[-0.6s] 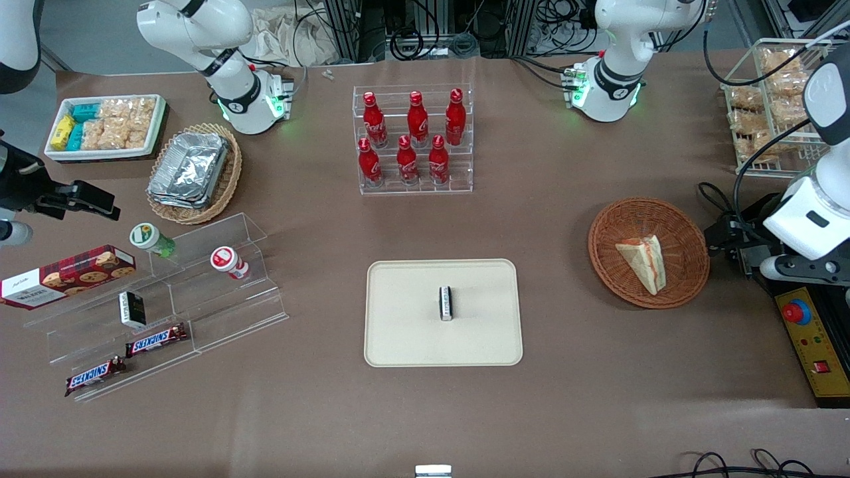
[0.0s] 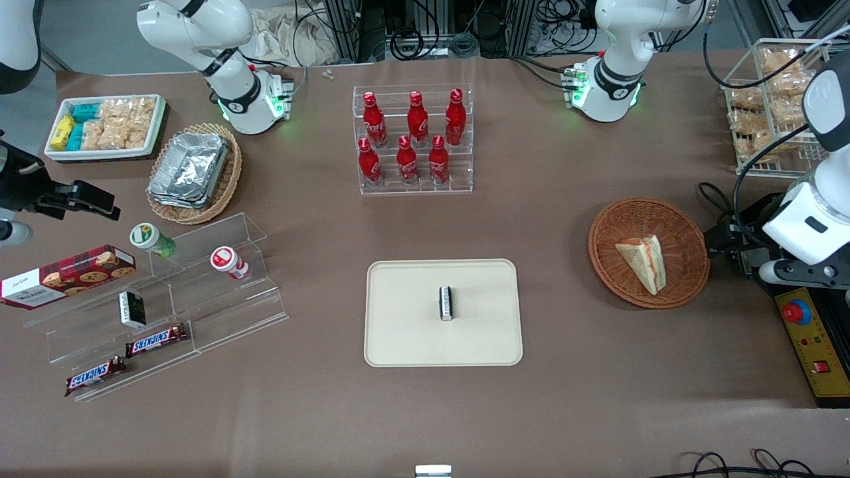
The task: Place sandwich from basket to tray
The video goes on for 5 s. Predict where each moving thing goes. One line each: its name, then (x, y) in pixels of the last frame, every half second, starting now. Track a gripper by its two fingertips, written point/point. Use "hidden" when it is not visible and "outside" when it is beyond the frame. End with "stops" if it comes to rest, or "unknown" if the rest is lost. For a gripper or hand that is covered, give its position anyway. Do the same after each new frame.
wrapped triangular sandwich: (644, 262) (644, 262) (644, 262) (644, 262) (644, 262) (644, 262) (646, 262) (650, 262) (690, 258) (683, 265) (590, 293)
gripper: (708, 255)/(764, 259) (688, 256)/(737, 250) (658, 266)/(691, 246) (647, 265)/(673, 241) (635, 263)/(659, 241) (641, 262)/(665, 240) (640, 260)/(656, 245) (644, 258)/(653, 251) (681, 249)/(687, 244) (699, 262)/(709, 258) (579, 277)/(588, 275)

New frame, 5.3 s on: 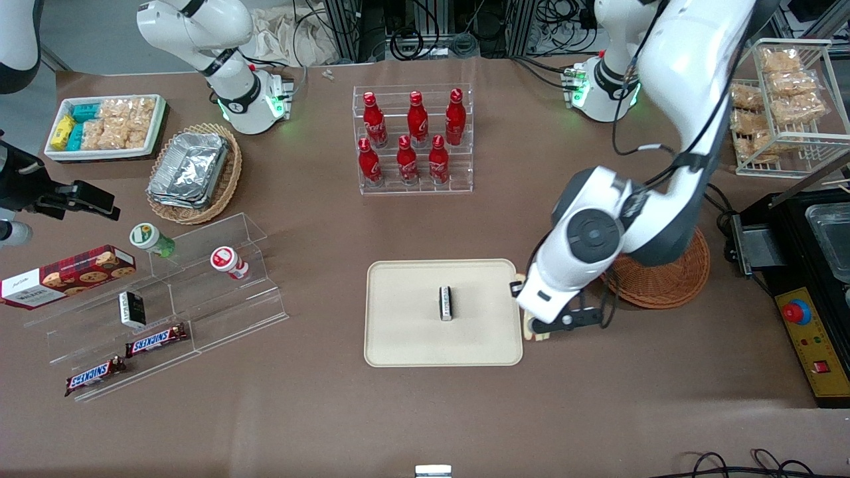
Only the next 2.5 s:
wrapped triangular sandwich: (530, 309) (515, 316) (503, 321) stops
gripper: (532, 297)/(539, 295) (506, 315)/(512, 314) (501, 314)/(510, 313) (489, 313)/(522, 310) (492, 324)/(530, 318) (554, 286)/(600, 278)

